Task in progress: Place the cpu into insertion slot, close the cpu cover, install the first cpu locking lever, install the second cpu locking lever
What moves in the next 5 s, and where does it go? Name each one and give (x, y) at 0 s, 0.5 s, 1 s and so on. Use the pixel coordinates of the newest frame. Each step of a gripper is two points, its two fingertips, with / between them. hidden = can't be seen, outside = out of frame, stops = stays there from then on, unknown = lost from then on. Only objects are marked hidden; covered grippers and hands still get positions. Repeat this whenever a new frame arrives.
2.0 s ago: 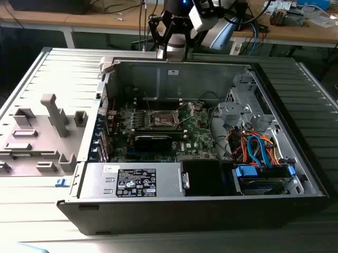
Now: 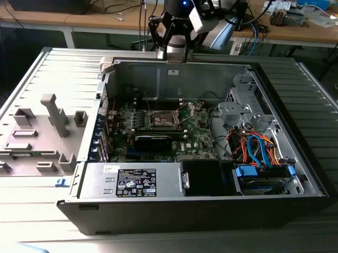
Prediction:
square silver cpu chip: (175, 58) (175, 58) (175, 59) (175, 59) (175, 60) (175, 60) (175, 61) (175, 62) (175, 64) stops
gripper: (183, 60)/(166, 59) (183, 61)/(166, 59) (183, 61)/(166, 60) (183, 61)/(166, 60) (183, 62)/(166, 61) (183, 62)/(166, 61) (183, 63)/(166, 62) (183, 63)/(166, 62) (183, 66)/(166, 65) stops

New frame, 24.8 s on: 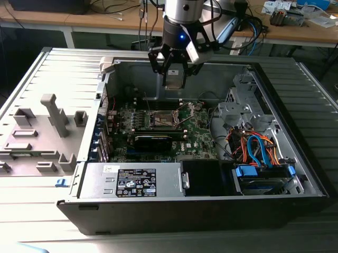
square silver cpu chip: (174, 84) (174, 85) (174, 86) (174, 87) (174, 88) (174, 89) (174, 89) (174, 90) stops
gripper: (182, 86)/(165, 85) (182, 86)/(165, 85) (182, 88)/(165, 87) (182, 89)/(165, 88) (182, 89)/(165, 88) (182, 90)/(165, 89) (182, 90)/(165, 90) (182, 91)/(165, 90) stops

